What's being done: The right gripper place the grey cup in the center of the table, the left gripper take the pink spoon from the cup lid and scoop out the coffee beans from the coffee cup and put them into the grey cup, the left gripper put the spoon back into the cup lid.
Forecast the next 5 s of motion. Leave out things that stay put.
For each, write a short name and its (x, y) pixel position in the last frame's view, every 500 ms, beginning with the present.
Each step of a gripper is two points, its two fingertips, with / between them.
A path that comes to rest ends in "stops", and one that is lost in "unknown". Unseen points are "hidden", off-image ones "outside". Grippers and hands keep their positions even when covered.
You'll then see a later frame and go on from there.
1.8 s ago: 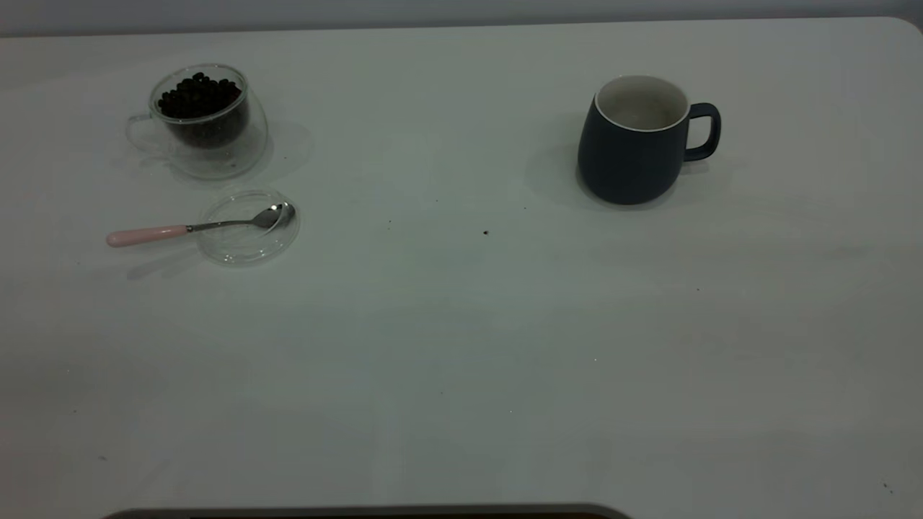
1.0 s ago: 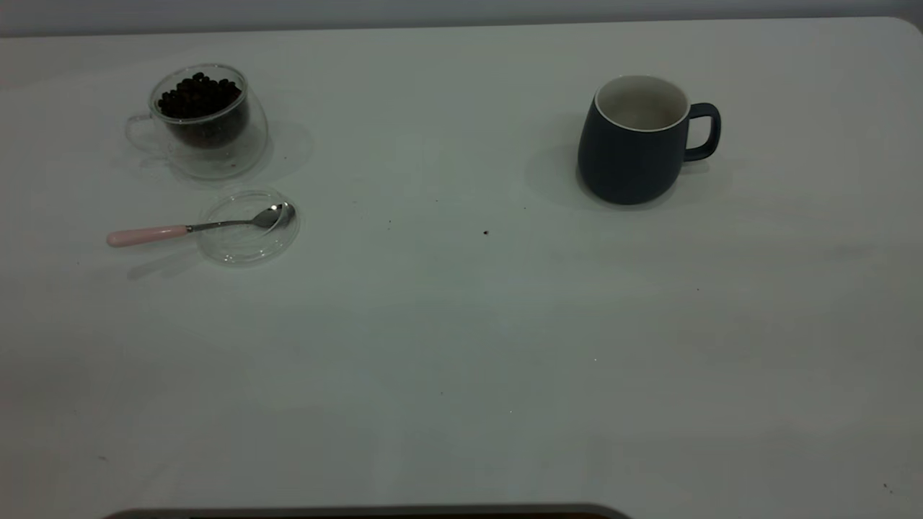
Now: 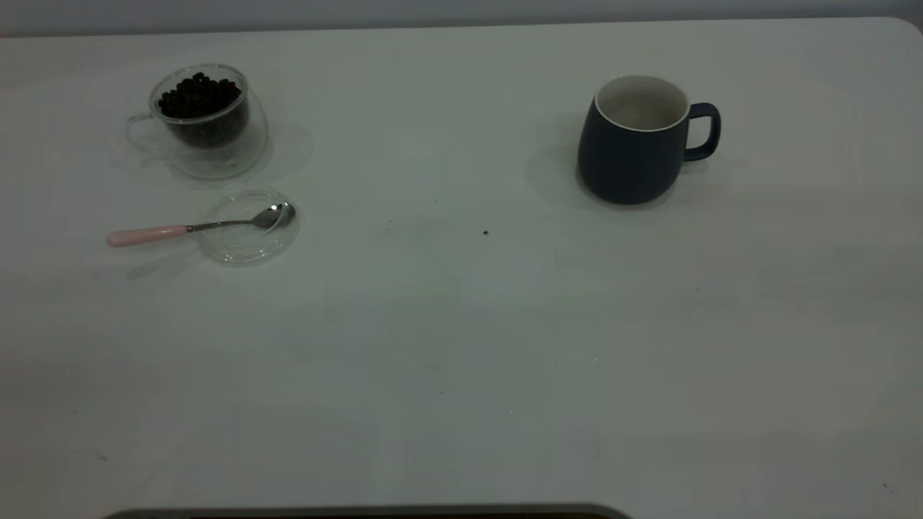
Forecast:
dark grey cup: (642, 138) (642, 138) (642, 138) (642, 138) (635, 139) (556, 151) (456, 168) (436, 173) stops
robot's right gripper: outside outside outside (815, 148)/(819, 92) (727, 154)/(725, 103) (623, 170)/(621, 120) (492, 194)/(501, 143) outside outside outside outside

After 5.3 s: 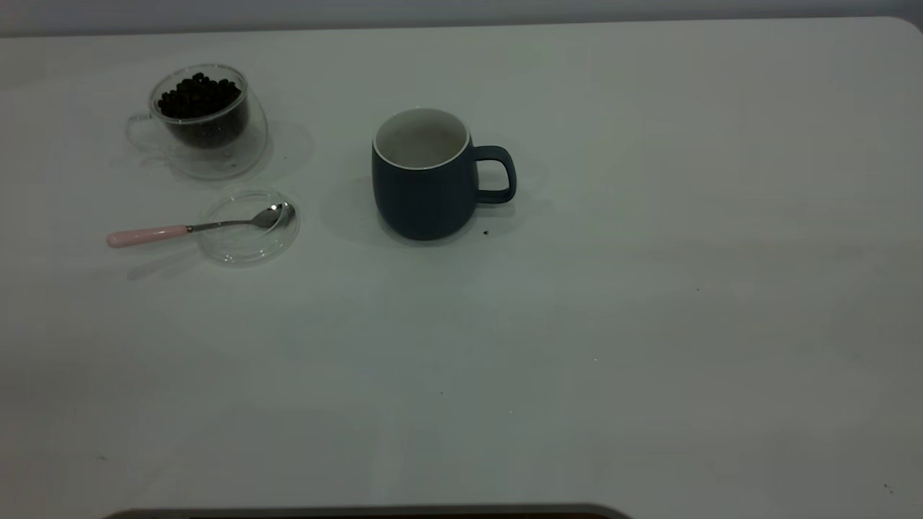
robot's left gripper: outside outside outside outside outside outside outside outside/(12, 13) outside (24, 262)/(36, 206) (85, 270)/(97, 218)

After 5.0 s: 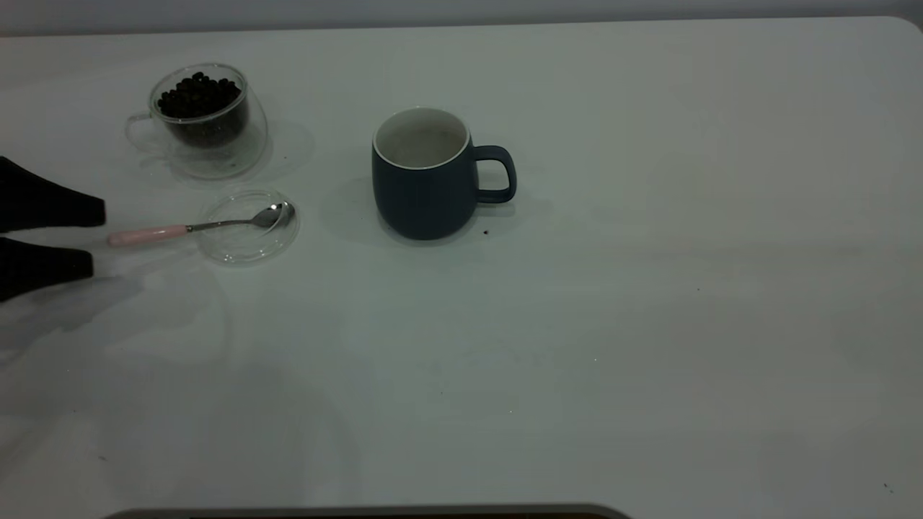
pink-handled spoon: (202, 226) (202, 226) (203, 222) (201, 218) (152, 184) (101, 117) (77, 71) (94, 83) (120, 101) stops
robot's left gripper: (81, 267)/(94, 215) (127, 264)/(140, 216) (154, 241)/(162, 214) (154, 232)/(157, 224) (93, 214)/(94, 205) outside (7, 67)/(12, 63) (43, 80)/(49, 77) (73, 101)/(79, 98) (79, 95)/(84, 89) (87, 107)/(92, 99)

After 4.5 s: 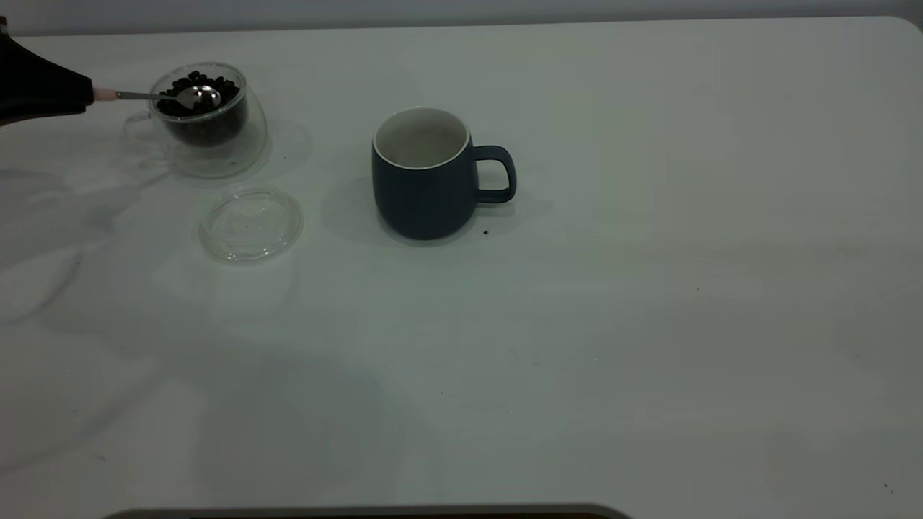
pink-handled spoon: (128, 95) (125, 97) (122, 99) (122, 99) (135, 87) (148, 75) (168, 67) (225, 79) (283, 91) (335, 102) (351, 98)
robot's left gripper: (79, 94)/(84, 88) (88, 109)/(92, 101) (89, 116)/(92, 106) (64, 103)/(66, 92) (43, 76)/(42, 64) (43, 66)/(41, 53) (113, 77)/(112, 65) (221, 75)/(221, 62) (273, 90)/(275, 78) (290, 106)/(293, 99) (314, 108)/(317, 107)

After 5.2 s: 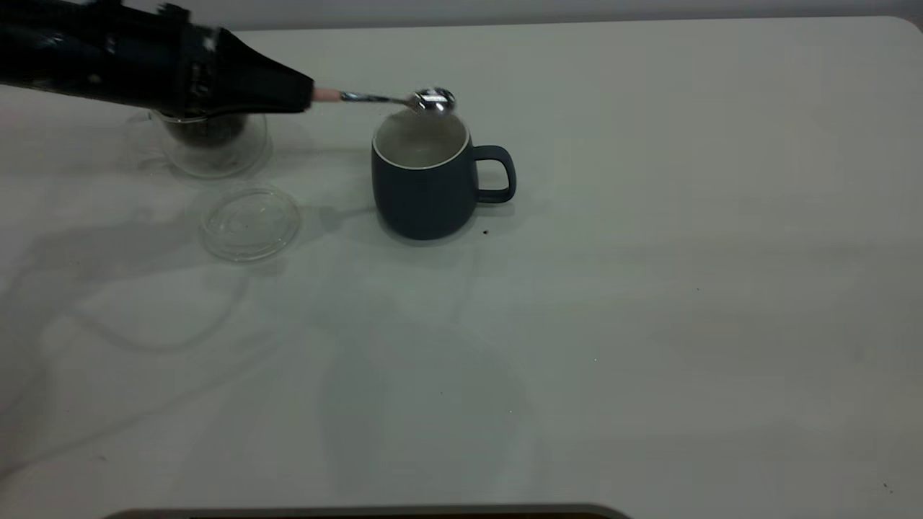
pink-handled spoon: (359, 97) (180, 54) (114, 161) (146, 213) (181, 218) (190, 216) (208, 226) (213, 230) stops
robot's left gripper: (303, 95)/(306, 92) (111, 60)/(112, 52) (37, 170)/(39, 161) (86, 233)/(89, 225) (133, 232)/(137, 224) (143, 228)/(147, 221) (161, 246)/(165, 239) (168, 245)/(172, 238) (163, 257)/(177, 229) (135, 262)/(154, 226) (92, 186)/(112, 150)

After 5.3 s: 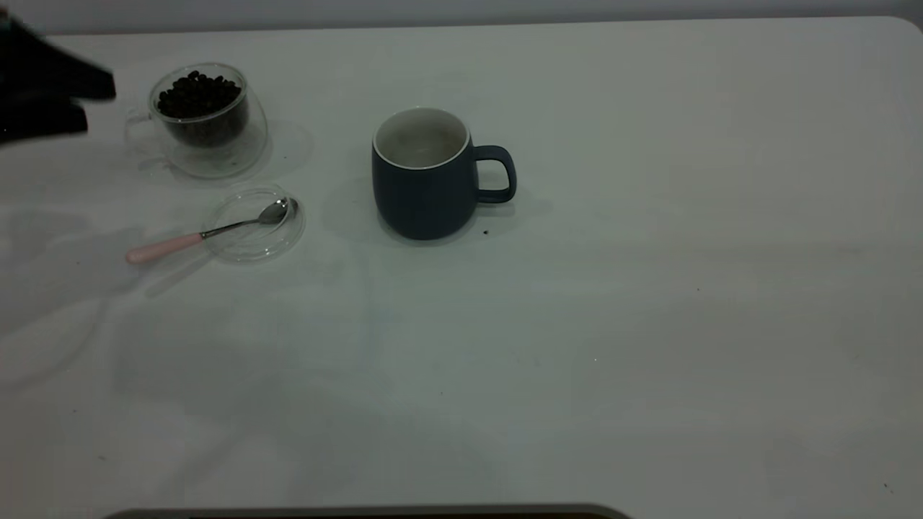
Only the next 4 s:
robot's left gripper: (80, 118)/(108, 84) outside outside outside outside outside outside stops

